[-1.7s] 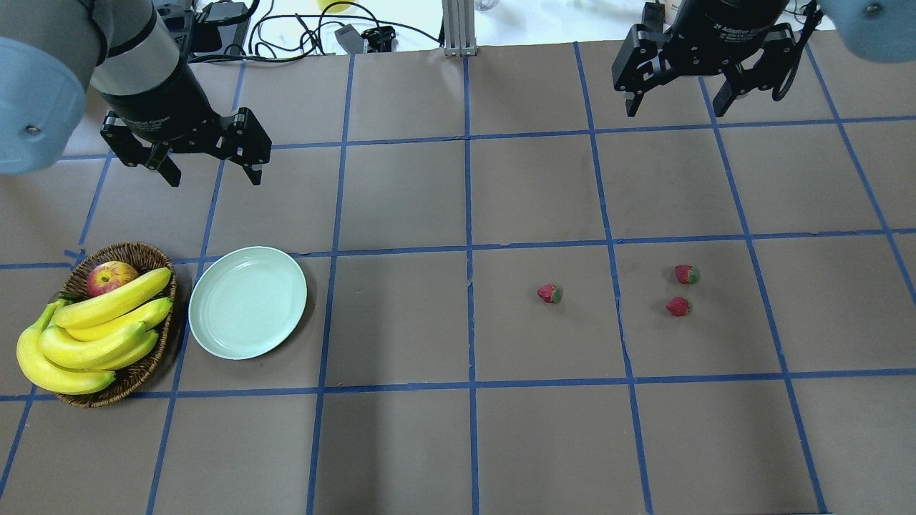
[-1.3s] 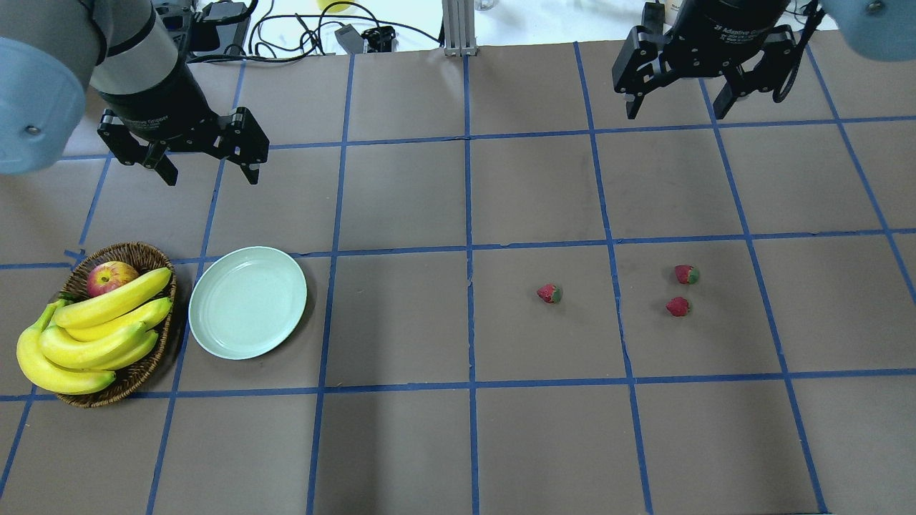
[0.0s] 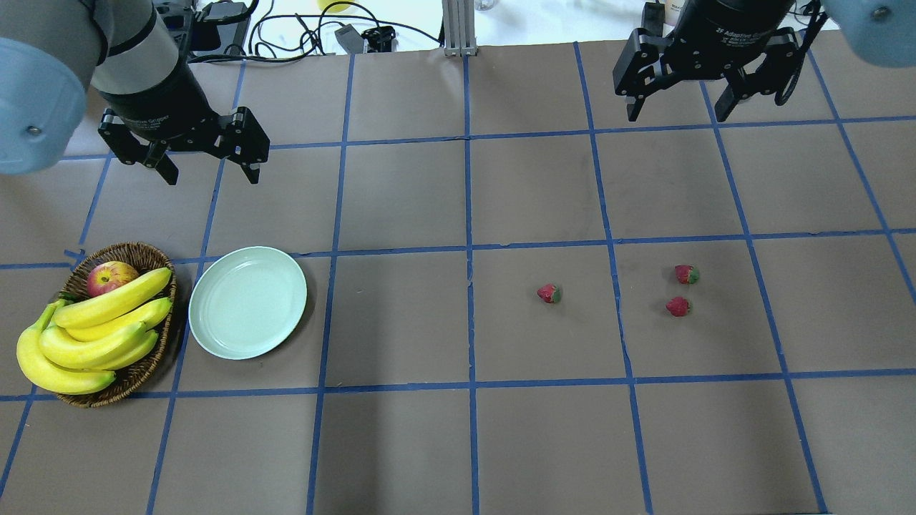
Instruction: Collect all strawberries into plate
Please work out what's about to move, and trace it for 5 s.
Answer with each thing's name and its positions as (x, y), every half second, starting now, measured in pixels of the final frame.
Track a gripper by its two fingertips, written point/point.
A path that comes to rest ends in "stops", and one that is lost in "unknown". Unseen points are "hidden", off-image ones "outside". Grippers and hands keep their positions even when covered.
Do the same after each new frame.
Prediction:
red strawberry: (550, 293) (550, 293) (550, 293) (550, 293) (550, 293) (550, 293) (549, 293) (548, 293) (537, 293) (490, 291) (443, 289)
robot's left gripper: (179, 179)/(253, 177) (179, 179)/(253, 177) (179, 178)/(253, 177) (179, 179)/(253, 177) (179, 179)/(253, 177) (179, 180)/(253, 178) (179, 180)/(253, 178) (176, 183)/(251, 182) (176, 186)/(251, 186) (168, 187)/(243, 187) (162, 190)/(238, 191)
robot's right gripper: (634, 114)/(715, 115) (635, 111)/(716, 112) (634, 126)/(715, 128) (616, 141)/(692, 150) (564, 201)/(628, 204) (529, 272)/(582, 274) (523, 290)/(572, 292) (526, 289)/(567, 291) (537, 287)/(558, 288) (502, 272)/(522, 275) (424, 276)/(444, 280)

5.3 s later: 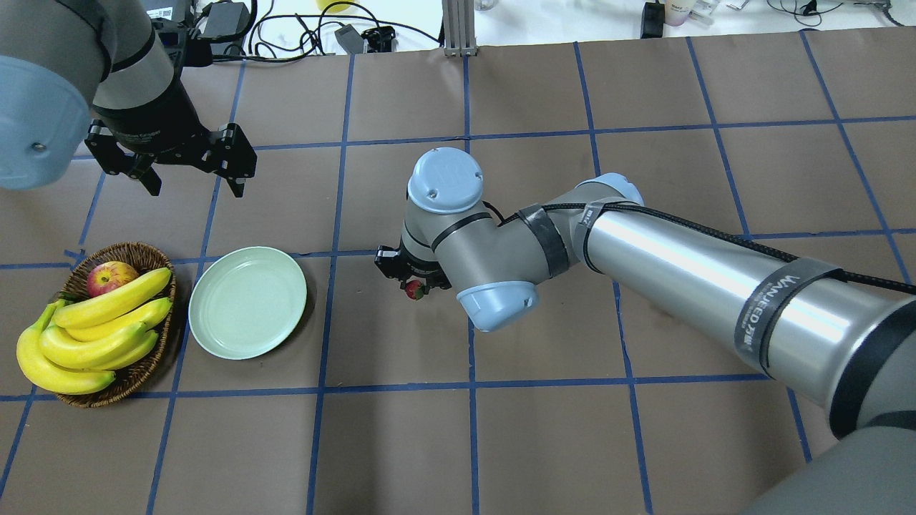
red strawberry: hidden hidden (678, 306) (678, 306) (678, 306) (678, 306) (676, 306) (661, 297) (602, 273) (546, 268) (536, 276)
robot's right gripper: (405, 283)/(425, 288) (396, 285)/(440, 293) (484, 255)/(540, 261) (599, 259)/(658, 264) (647, 290)/(704, 295) (650, 302)/(702, 307) (661, 315)/(687, 317) (660, 306)/(685, 308) (587, 280)/(611, 284) (534, 273)/(556, 279) (522, 282)/(545, 287)

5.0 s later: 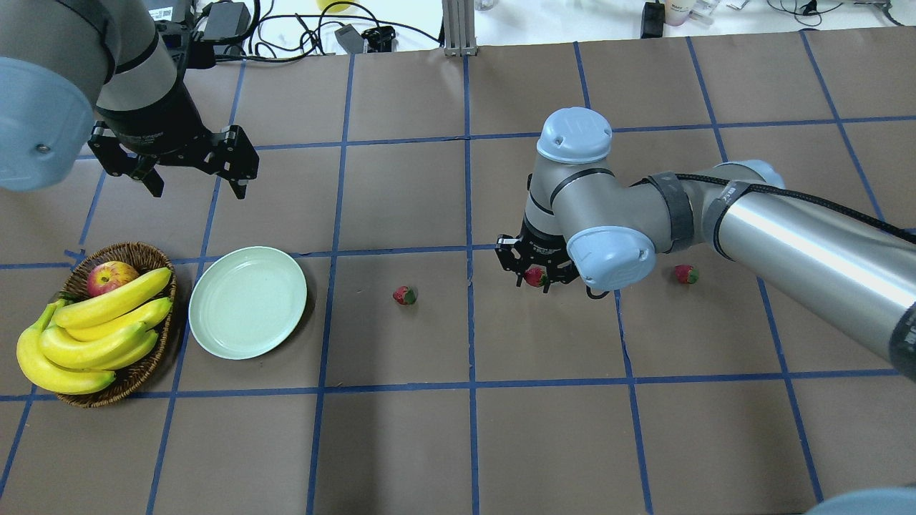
red strawberry: (535, 276) (528, 283) (525, 283) (481, 287) (438, 282) (420, 271) (412, 269) stops
robot's right gripper: (522, 282)/(544, 287) (516, 289)/(539, 294) (513, 288)/(535, 293) (471, 291)/(493, 297) (426, 287)/(456, 296) (427, 271)/(477, 284) (514, 248)/(567, 256) (612, 248)/(666, 251) (667, 261)/(719, 261) (664, 282)/(710, 282) (677, 280)/(697, 280)

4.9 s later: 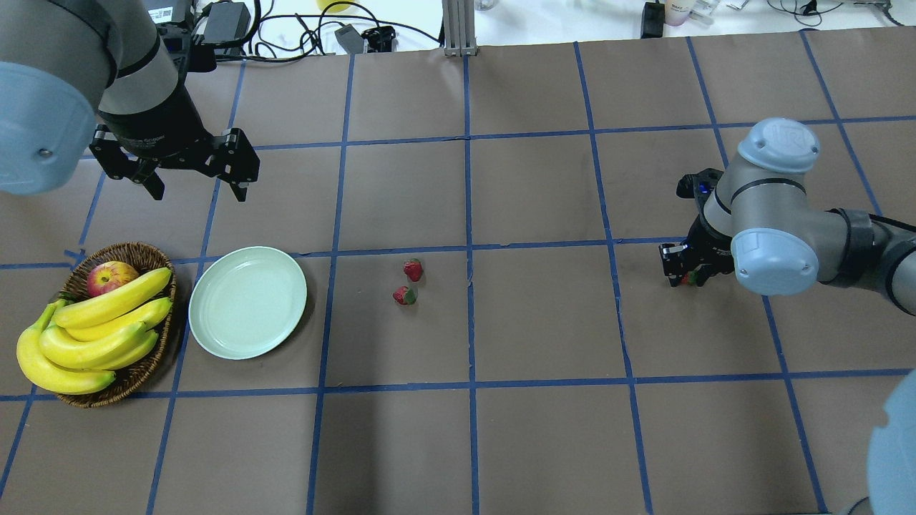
red strawberry: (688, 275) (680, 270) (628, 254) (524, 263) (444, 282) (431, 285) stops
robot's left gripper: (165, 194)/(240, 195) (165, 193)/(241, 193) (167, 193)/(242, 194) (169, 194)/(245, 194) (170, 194)/(245, 195) (171, 197)/(246, 198) (173, 195)/(247, 195) (178, 197)/(252, 196) (194, 197)/(265, 196) (277, 219)/(336, 211) (328, 248)/(383, 244)
robot's right gripper: (672, 280)/(702, 280) (674, 274)/(693, 274) (615, 257)/(635, 258) (508, 267)/(527, 272) (436, 284)/(454, 289) (422, 287)/(440, 293) (411, 275)/(446, 285) (435, 235)/(475, 243) (534, 179)/(583, 187) (610, 155)/(673, 160) (629, 132)/(703, 132)

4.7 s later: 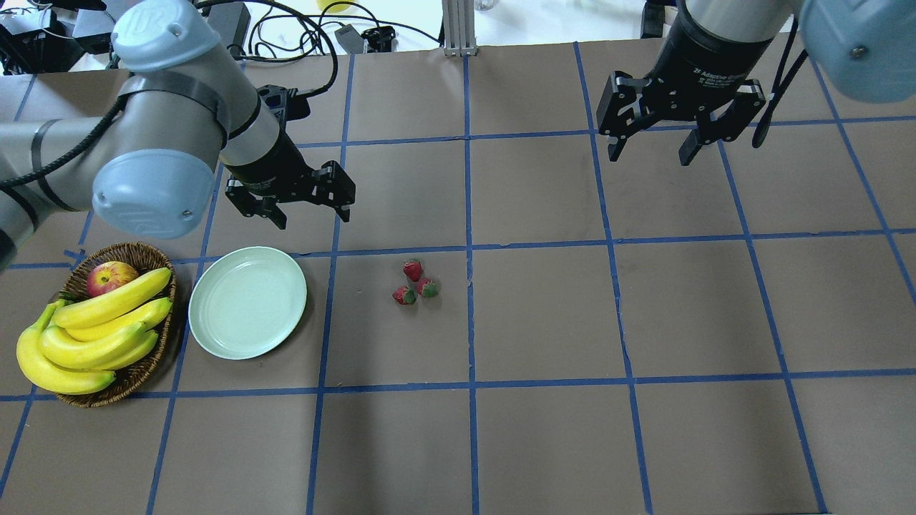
red strawberry: (405, 295) (405, 295) (405, 295) (405, 295) (405, 294) (407, 292) (401, 277) (363, 253) (267, 239) (201, 276) (210, 287)
robot's left gripper: (302, 227)/(359, 221) (339, 266)/(392, 264) (353, 273)/(403, 275) (367, 281)/(412, 289) (381, 290)/(423, 298) (396, 295)/(413, 298) (394, 272)/(409, 275) (334, 238)/(350, 239) (228, 244)/(245, 244) (189, 286)/(207, 284) (201, 290)/(218, 288)
robot's right gripper: (624, 148)/(691, 149) (628, 125)/(706, 125) (628, 124)/(706, 125) (628, 125)/(706, 126) (629, 127)/(707, 127) (630, 126)/(707, 126) (630, 122)/(708, 122) (628, 128)/(706, 129) (624, 135)/(701, 135) (622, 135)/(698, 135) (622, 127)/(699, 127)

